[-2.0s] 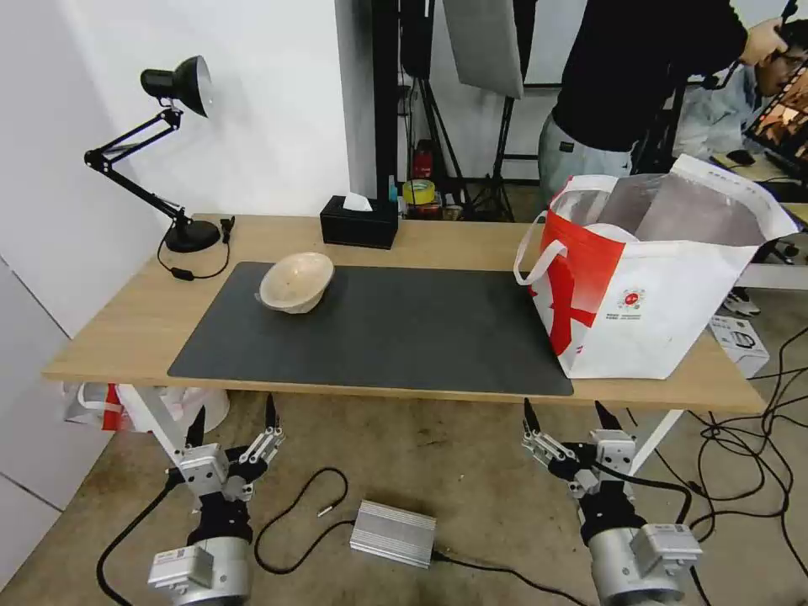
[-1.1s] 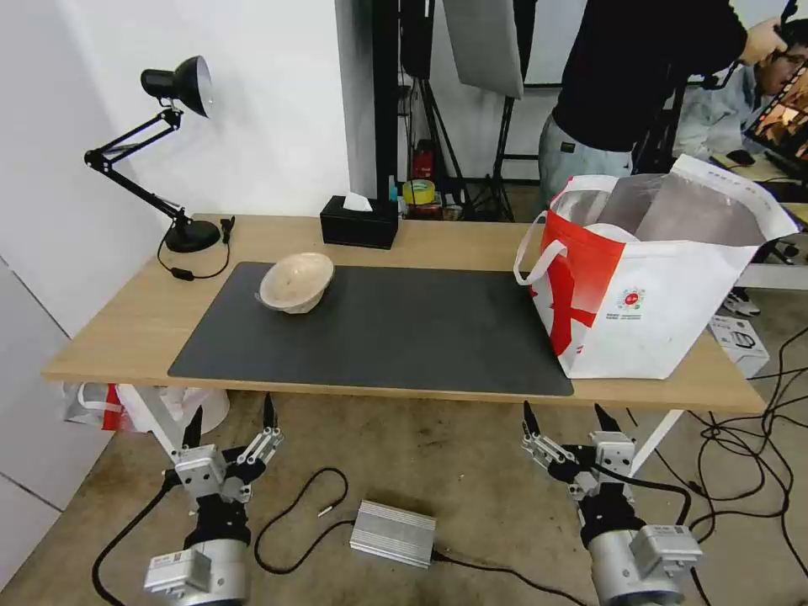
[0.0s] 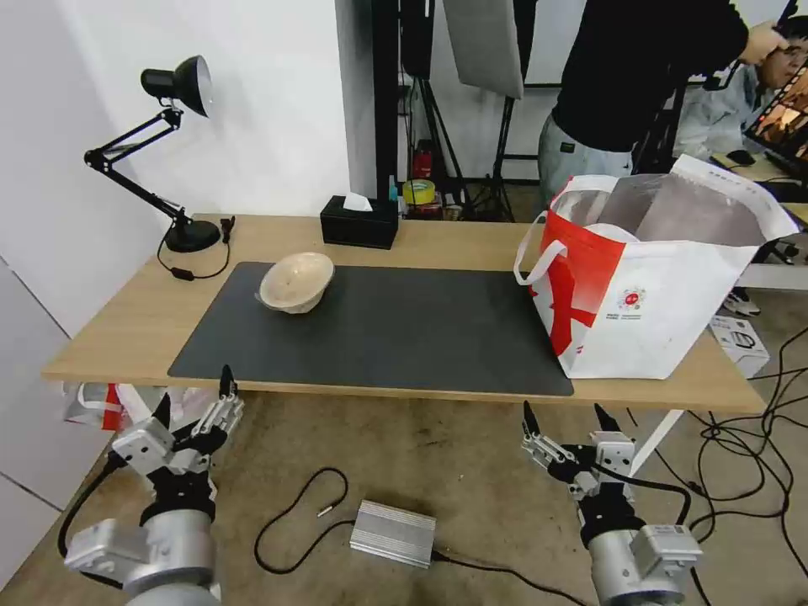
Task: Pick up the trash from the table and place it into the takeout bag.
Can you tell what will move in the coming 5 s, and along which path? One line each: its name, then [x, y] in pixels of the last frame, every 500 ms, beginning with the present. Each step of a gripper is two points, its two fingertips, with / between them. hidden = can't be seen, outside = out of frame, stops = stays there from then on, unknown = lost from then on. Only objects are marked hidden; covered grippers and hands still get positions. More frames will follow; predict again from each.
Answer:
robot's left gripper: [166, 400]/[228, 369] [178, 391]/[229, 356] [193, 360]/[228, 317] [209, 344]/[239, 300] [235, 343]/[261, 300] [243, 338]/[269, 295] [263, 326]/[289, 285] [274, 326]/[300, 287] [287, 324]/[312, 287] [290, 316]/[315, 278] [282, 307]/[306, 268]

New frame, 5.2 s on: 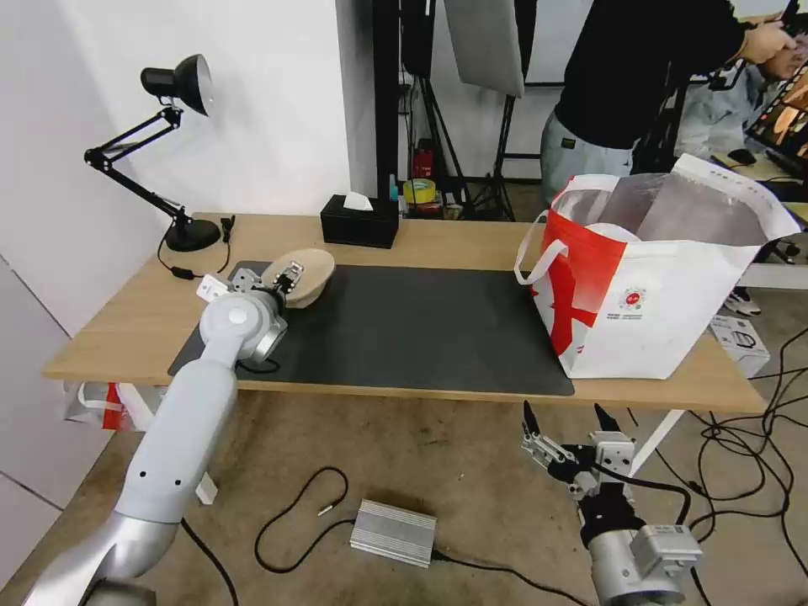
beige disposable bowl: [298, 278] [298, 278] [299, 276] [301, 275] [306, 270] [314, 259] [346, 208] [396, 185] [455, 143] [520, 100] [572, 96]
robot's left gripper: [277, 305]/[300, 267] [274, 303]/[297, 265] [276, 303]/[299, 266] [283, 301]/[301, 273] [287, 290]/[291, 282] [293, 273]/[294, 273] [325, 221]/[325, 221] [371, 197]/[372, 197] [428, 151]/[428, 151] [490, 117]/[491, 116] [538, 114]/[538, 114]

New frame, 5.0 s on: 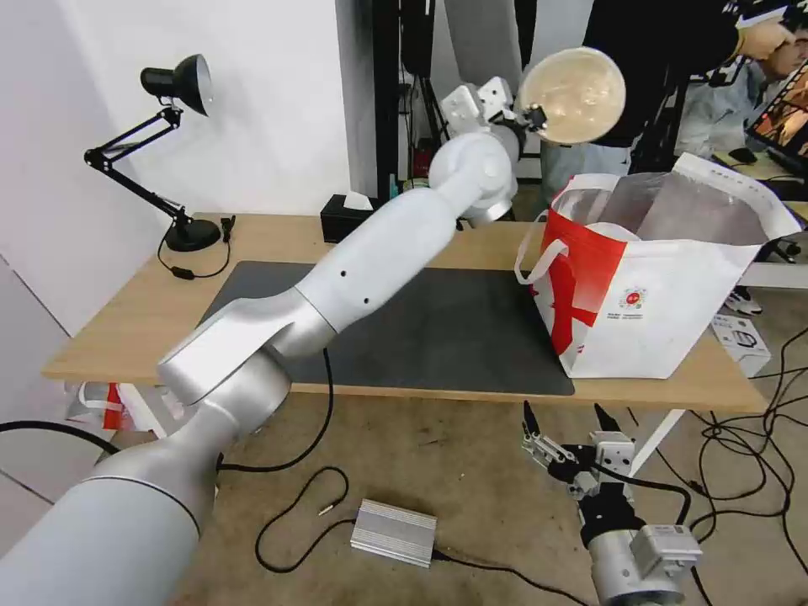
beige disposable bowl: [572, 96] [606, 138] [611, 164] [616, 191] [614, 199] [611, 197] [603, 197] [588, 211] [586, 212] stops
robot's left gripper: [538, 114]/[538, 114] [567, 148]/[567, 148] [580, 175]/[580, 175] [577, 193]/[578, 193] [573, 203]/[574, 203] [565, 196]/[582, 196] [557, 187]/[610, 188] [552, 180]/[614, 182] [557, 171]/[620, 174] [518, 118]/[581, 121] [417, 115]/[478, 124]

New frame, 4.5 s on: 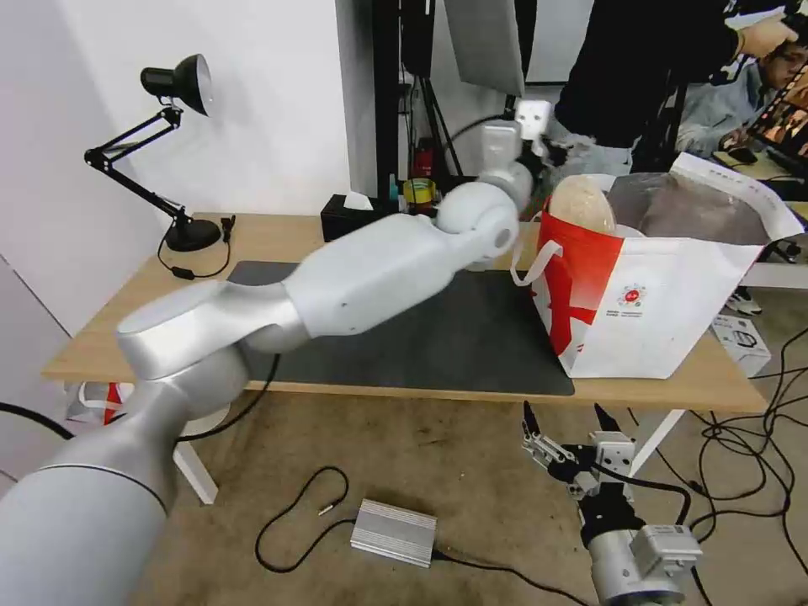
robot's left gripper: [518, 118]/[581, 121] [417, 115]/[478, 124] [337, 151]/[396, 156] [268, 178]/[330, 185] [223, 228]/[291, 236] [208, 289]/[280, 293] [216, 330]/[289, 330] [241, 376]/[311, 378] [249, 402]/[317, 404] [235, 392]/[304, 392] [226, 386]/[296, 384]

